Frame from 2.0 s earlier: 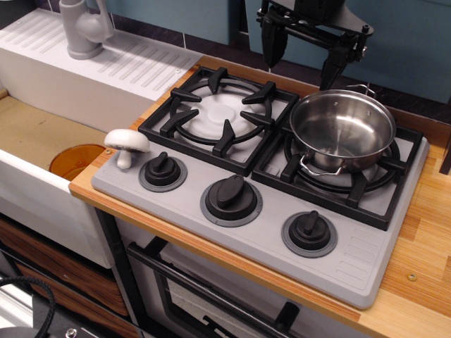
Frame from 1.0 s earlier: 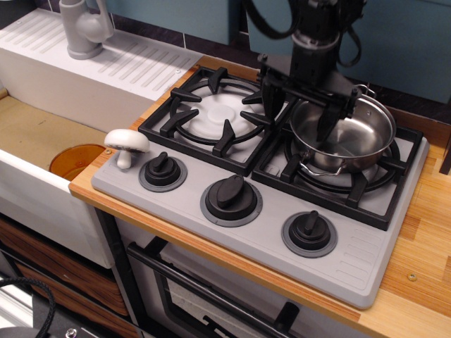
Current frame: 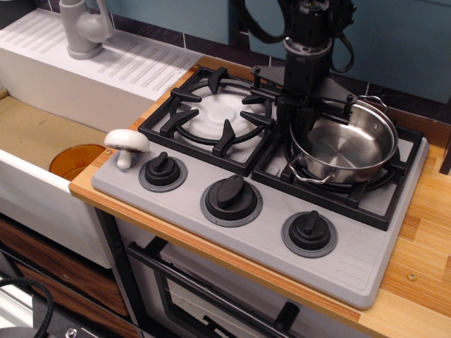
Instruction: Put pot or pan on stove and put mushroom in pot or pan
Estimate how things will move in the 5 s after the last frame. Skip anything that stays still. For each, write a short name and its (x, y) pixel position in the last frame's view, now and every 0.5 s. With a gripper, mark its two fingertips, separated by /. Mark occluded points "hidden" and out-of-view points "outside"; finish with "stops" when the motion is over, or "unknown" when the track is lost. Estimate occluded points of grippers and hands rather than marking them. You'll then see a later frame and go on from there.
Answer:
steel pot: (342, 142) (334, 120) (285, 78) (240, 64) (208, 65) (205, 79) stops
black robot gripper: (285, 135)/(297, 141) (280, 106)/(294, 112) (237, 63)/(249, 69) (199, 50)/(210, 56) (168, 56)/(179, 61) (167, 63)/(191, 75) (171, 56)/(210, 73) outside outside outside outside

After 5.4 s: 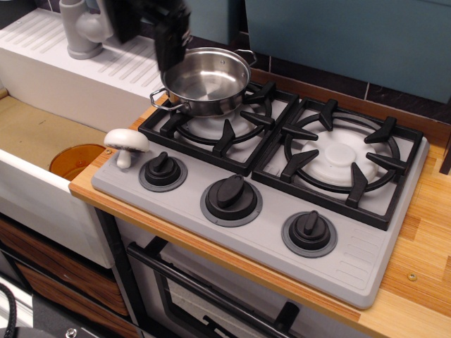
white toy mushroom: (127, 146) (127, 146) (127, 146) (126, 146) (125, 145) (124, 145) (123, 145) (122, 132) (118, 69) (179, 23) (196, 20)
black robot gripper: (124, 42)/(167, 71) (120, 78)/(162, 106) (111, 110)/(151, 139) (106, 122)/(145, 148) (106, 132)/(145, 156) (105, 141)/(142, 164) (104, 149)/(140, 170) (103, 138)/(140, 157) (98, 75)/(142, 92) (158, 33)/(200, 47) (172, 25)/(216, 39)

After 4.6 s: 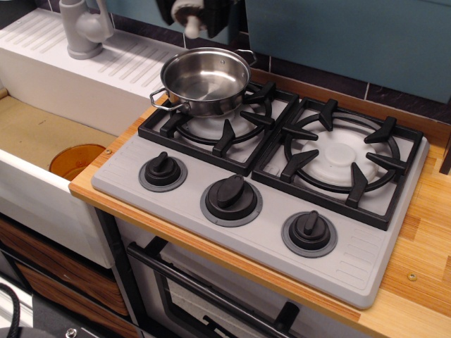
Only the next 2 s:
white toy mushroom: (192, 13) (196, 31) (197, 86) stops
black robot gripper: (170, 25)/(211, 38) (172, 28)/(216, 42) (173, 43)/(216, 57) outside outside

